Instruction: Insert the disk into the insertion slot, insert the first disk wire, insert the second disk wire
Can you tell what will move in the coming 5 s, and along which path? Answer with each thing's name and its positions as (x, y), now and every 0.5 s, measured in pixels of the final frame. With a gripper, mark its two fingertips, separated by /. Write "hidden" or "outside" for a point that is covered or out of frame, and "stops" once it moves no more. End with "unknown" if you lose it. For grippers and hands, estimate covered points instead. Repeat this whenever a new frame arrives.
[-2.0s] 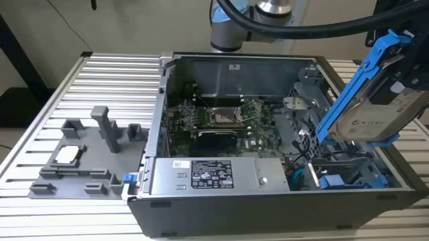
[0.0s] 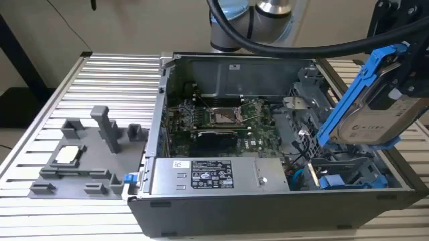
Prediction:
hard disk in blue caddy: (387, 101) (385, 106) (381, 109) (379, 112) (377, 114) (376, 117) (376, 120) (375, 123) (374, 125) (373, 128) (371, 130)
gripper: (366, 96)/(377, 108) (365, 99)/(375, 111) (364, 102)/(374, 114) (362, 105)/(372, 118) (361, 108)/(371, 121) (361, 111)/(370, 123) (361, 114)/(370, 126) (360, 116)/(369, 129) (359, 119)/(368, 132) (358, 122)/(367, 134) (357, 124)/(366, 136)

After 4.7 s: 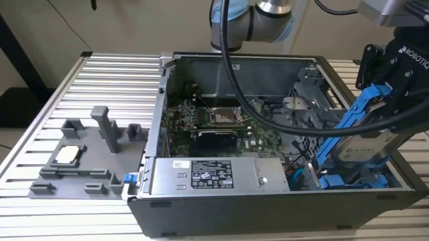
hard disk in blue caddy: (372, 129) (370, 131) (369, 133) (368, 135) (367, 136) (366, 138) (365, 140) (363, 143) (361, 146) (360, 148) (359, 149)
gripper: (358, 123)/(367, 135) (357, 125)/(365, 137) (355, 128)/(363, 140) (353, 129)/(362, 141) (353, 130)/(362, 142) (352, 131)/(360, 143) (351, 133)/(359, 145) (348, 136)/(356, 148) (346, 140)/(353, 152) (343, 143)/(350, 155) (341, 146)/(348, 158)

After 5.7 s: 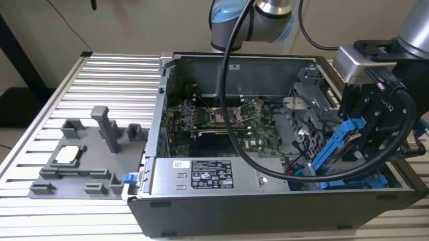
hard disk in blue caddy: (357, 152) (336, 179) stops
gripper: (341, 146)/(348, 158) (339, 143)/(351, 162) (342, 140)/(353, 159) (346, 134)/(359, 153) (348, 131)/(361, 151) (356, 130)/(369, 149) (364, 128)/(378, 147) (367, 127)/(381, 146) (363, 126)/(377, 144) (361, 125)/(375, 143) (359, 126)/(373, 143)

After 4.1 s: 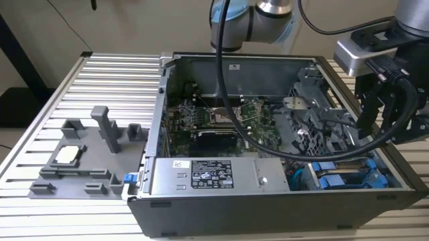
gripper: (362, 126)/(377, 144) (360, 125)/(375, 143) (359, 126)/(373, 143) (360, 126)/(374, 143) (360, 126)/(375, 143) (361, 128)/(373, 142) (365, 133)/(369, 137) stops

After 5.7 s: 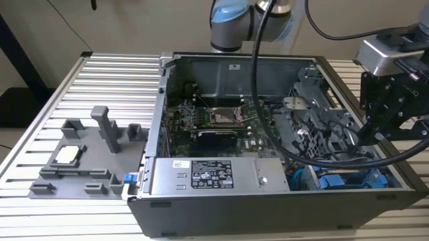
gripper: (364, 137)/(367, 141) (364, 138)/(368, 142) (365, 138)/(368, 142) (365, 138)/(368, 142) (365, 138)/(368, 142) (364, 138)/(368, 142) (363, 140)/(366, 145) (362, 143)/(366, 148) (360, 144)/(363, 149) stops

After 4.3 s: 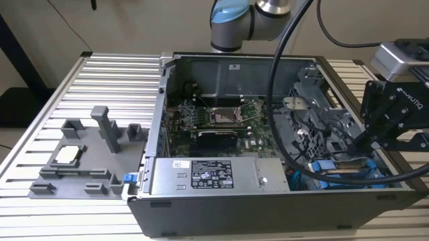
gripper: (359, 145)/(362, 150) (359, 145)/(362, 150) (360, 146)/(363, 151) (361, 147)/(364, 152) (360, 149)/(363, 153) (360, 149)/(363, 154) (359, 150)/(362, 155) (359, 152)/(361, 157) stops

